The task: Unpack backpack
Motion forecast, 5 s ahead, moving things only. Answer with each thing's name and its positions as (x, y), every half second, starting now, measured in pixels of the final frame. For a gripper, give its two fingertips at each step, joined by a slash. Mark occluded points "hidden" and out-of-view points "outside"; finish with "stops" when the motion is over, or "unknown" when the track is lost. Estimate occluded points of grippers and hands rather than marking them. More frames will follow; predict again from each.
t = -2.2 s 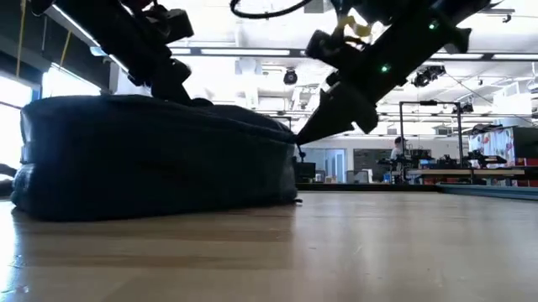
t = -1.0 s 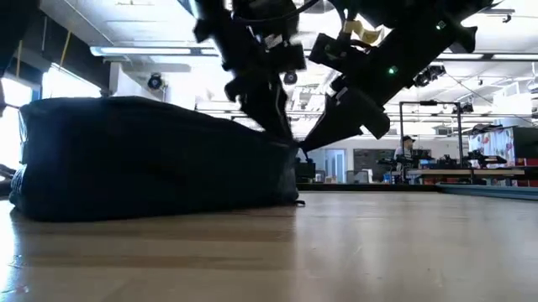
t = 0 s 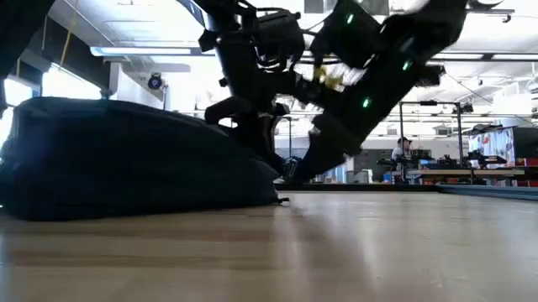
dark blue backpack: (130, 161) (130, 161) (130, 161) (131, 161) (132, 160) (148, 160) (175, 164) (190, 159) (182, 150) (173, 140) (165, 135)
left gripper: (275, 174)/(283, 171) (275, 174)/(283, 171) (274, 175)/(282, 171) (272, 170)/(281, 167) (272, 158)/(280, 154) (276, 151)/(283, 148) (286, 134)/(293, 131) (263, 124)/(271, 122) outside outside outside
right gripper: (284, 180)/(292, 185) (282, 184)/(290, 189) (287, 180)/(294, 184) (281, 176)/(287, 180) (273, 165)/(278, 170) (278, 151)/(282, 156) (282, 154)/(287, 159) (266, 128)/(270, 135) (272, 140)/(276, 146) (279, 152)/(282, 158) (272, 151)/(276, 156)

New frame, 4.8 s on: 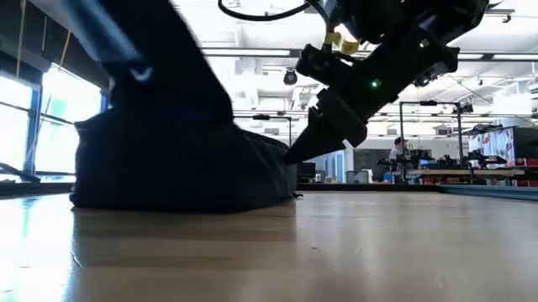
dark blue backpack: (168, 134) (161, 137) (153, 141) (153, 139) (148, 139) (142, 143) (142, 147) (144, 150) (146, 153) (145, 153) (143, 139)
blue first aid kit: hidden hidden (206, 144) (204, 145) (203, 145) (203, 145) (204, 144) (204, 143) (205, 142) (206, 141) (226, 140)
right gripper: (282, 159)/(286, 164) (257, 139)/(262, 143) (252, 145)/(258, 150) (245, 137)/(250, 142) (246, 132)/(252, 137) (250, 137)/(257, 142) (248, 138)/(255, 142) (251, 140)/(258, 144) (254, 142)/(260, 147) (257, 144)/(264, 149) (282, 160)/(290, 165)

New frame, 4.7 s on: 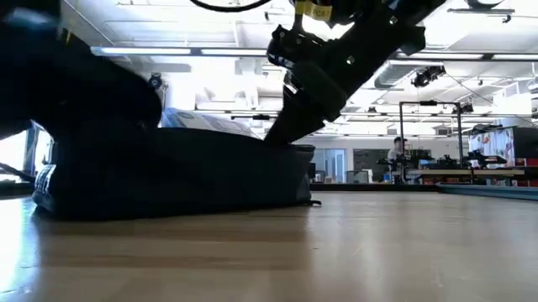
dark blue backpack: (141, 145) (144, 135) (141, 134) (150, 126) (153, 125) (171, 149) (181, 163) (181, 163) (180, 164) stops
blue first aid kit: (207, 141) (240, 139) hidden hidden hidden hidden (274, 146) (274, 146) (272, 146) (266, 147) (261, 147)
left gripper: outside outside outside outside outside outside (121, 63)/(126, 61) (180, 75)/(197, 70) (179, 131)/(215, 126) (179, 141)/(218, 135) (178, 151)/(220, 145)
right gripper: (261, 144)/(267, 149) (298, 172)/(307, 176) (311, 178)/(319, 180) (293, 164)/(301, 168) (314, 170)/(321, 173) (295, 135)/(300, 137) (270, 72)/(275, 76) (315, 91)/(320, 95) (303, 95)/(315, 108) (289, 111)/(311, 126) (276, 127)/(308, 145)

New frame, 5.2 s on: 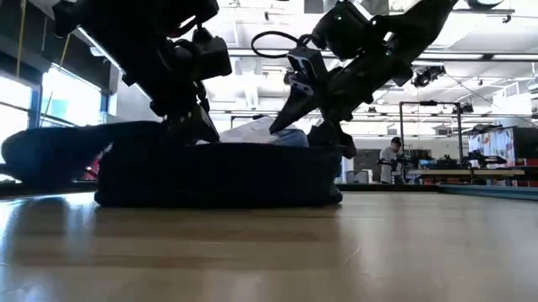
blue first aid kit: (259, 148) (264, 141) (265, 125) (300, 94) (361, 117) (370, 159) (377, 164) (387, 163) stops
left gripper: (178, 154)/(221, 148) (190, 154)/(225, 150) (186, 147)/(223, 136) (167, 136)/(210, 111) (164, 140)/(207, 117) (164, 141)/(208, 121) (165, 142)/(208, 123) stops
right gripper: (271, 133)/(307, 152) (256, 119)/(306, 143) (263, 110)/(310, 123) (304, 76)/(344, 87) (360, 98)/(392, 105) (364, 142)/(400, 147) (371, 152)/(407, 154) (382, 153)/(413, 151) (387, 154)/(418, 150) (388, 158)/(420, 153) (389, 160)/(422, 157)

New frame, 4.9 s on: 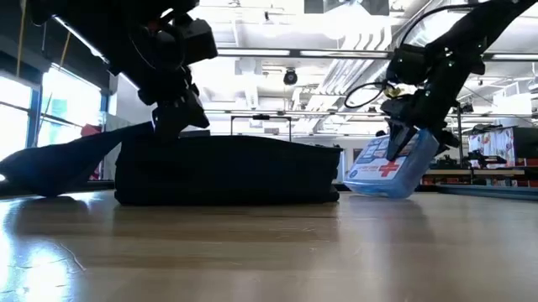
blue first aid kit: (390, 164) (390, 164) (390, 164) (404, 179) (407, 185) stops
left gripper: (164, 143)/(208, 125) (164, 143)/(208, 125) (164, 143)/(208, 125) (164, 143)/(208, 125) (162, 131)/(208, 118) (156, 73)/(195, 76) (151, 51)/(157, 47) (147, 62)/(154, 57) (116, 103)/(125, 99) (78, 153)/(89, 149) (56, 183)/(68, 180)
right gripper: (389, 160)/(422, 157) (389, 161)/(422, 157) (389, 161)/(422, 157) (411, 148)/(438, 148) (385, 128)/(406, 131) (326, 86)/(341, 98) (267, 84)/(283, 96) (178, 99)/(204, 110) (180, 122)/(205, 127) (205, 146)/(225, 145) (223, 161)/(238, 156)

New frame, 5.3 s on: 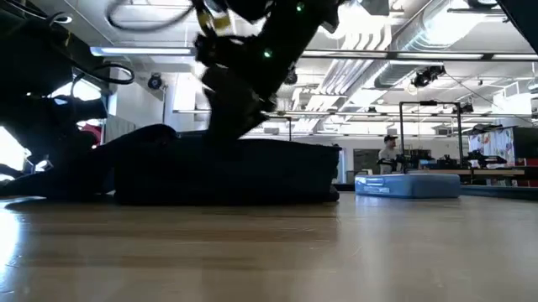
dark blue backpack: (185, 170) (192, 169) (190, 170) (186, 174) (192, 173) (193, 170) (193, 168) (221, 163) (242, 161) (248, 162) (249, 162)
black box: (185, 154) (170, 154) (171, 154) (175, 154) (181, 155) (197, 157) (213, 159) (208, 144) (214, 140) (236, 109) (305, 94)
left gripper: (57, 183)/(69, 180) (71, 180)/(82, 177) (77, 180)/(87, 176) (93, 175)/(102, 171) (104, 171)/(113, 167) (112, 167)/(120, 163) (119, 164)/(126, 159) (119, 152)/(124, 147) (106, 151)/(110, 146) (98, 153)/(103, 149) (97, 154)/(102, 150)
right gripper: (202, 162)/(219, 157) (139, 159)/(166, 154) (165, 127)/(197, 164) (170, 144)/(209, 180) (154, 138)/(198, 179) (163, 139)/(198, 180) (171, 139)/(198, 180) (191, 137)/(213, 163) (205, 135)/(225, 153) (226, 107)/(245, 118) (286, 88)/(308, 96)

